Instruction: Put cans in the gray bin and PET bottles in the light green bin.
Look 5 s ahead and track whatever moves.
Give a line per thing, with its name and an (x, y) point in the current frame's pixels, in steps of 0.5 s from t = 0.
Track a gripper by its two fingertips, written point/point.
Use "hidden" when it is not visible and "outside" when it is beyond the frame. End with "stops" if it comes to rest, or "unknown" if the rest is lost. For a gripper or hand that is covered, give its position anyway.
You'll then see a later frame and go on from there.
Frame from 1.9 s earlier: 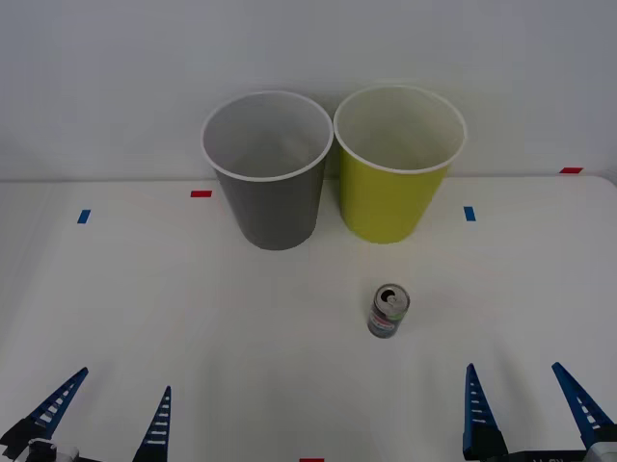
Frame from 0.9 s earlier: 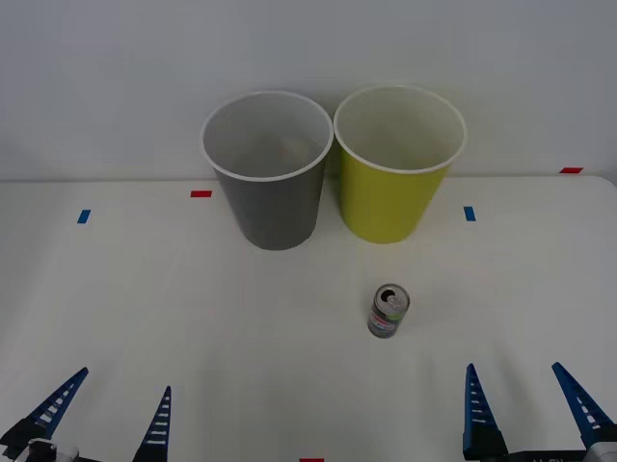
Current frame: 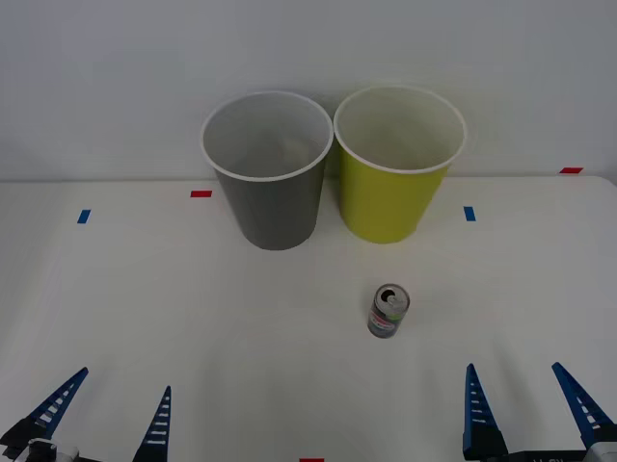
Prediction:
small drink can: (389, 311) (389, 311) (389, 311) (389, 311) (389, 311) (389, 311) (389, 311) (389, 311) (394, 312) (392, 296) (390, 274)
robot's right gripper: (474, 368)/(553, 366) (474, 368)/(553, 366) (465, 382)/(542, 379) (431, 387)/(501, 368) (381, 362)/(443, 333) (368, 330)/(426, 305) (362, 311)/(419, 288) (367, 299)/(404, 285) (383, 290)/(387, 289) (381, 276)/(384, 275) (377, 251)/(381, 250)

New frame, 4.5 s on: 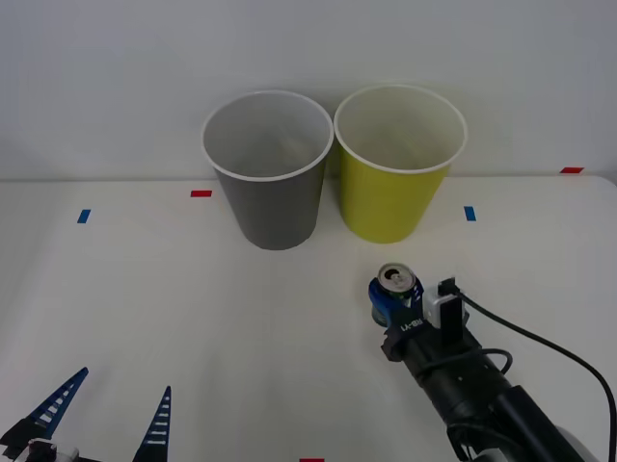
small drink can: (392, 295) (390, 273) (370, 242) (343, 197) (314, 144) (257, 101) (246, 58) (248, 51) (254, 64) (262, 170) hidden
robot's right gripper: (381, 274)/(384, 273) (377, 250)/(380, 248) (353, 218)/(356, 216) (328, 175)/(332, 174) (298, 121)/(303, 120) (234, 76)/(238, 75) (222, 28)/(226, 27) (223, 24)/(227, 22) (231, 21)/(235, 20) (191, 33)/(249, 14) (238, 67)/(312, 43)

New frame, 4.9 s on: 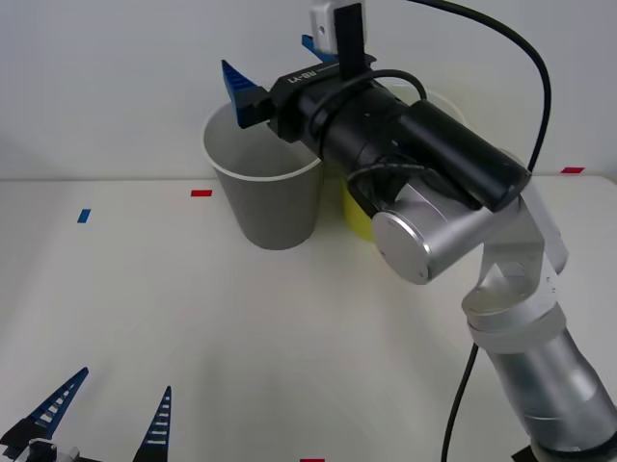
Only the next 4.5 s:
robot's right gripper: (223, 62)/(297, 38) (337, 108)/(410, 87) (400, 154)/(475, 141) (427, 171)/(503, 163) (465, 223)/(538, 219) (512, 297)/(591, 301) (526, 357)/(608, 363) (526, 382)/(612, 388) stops

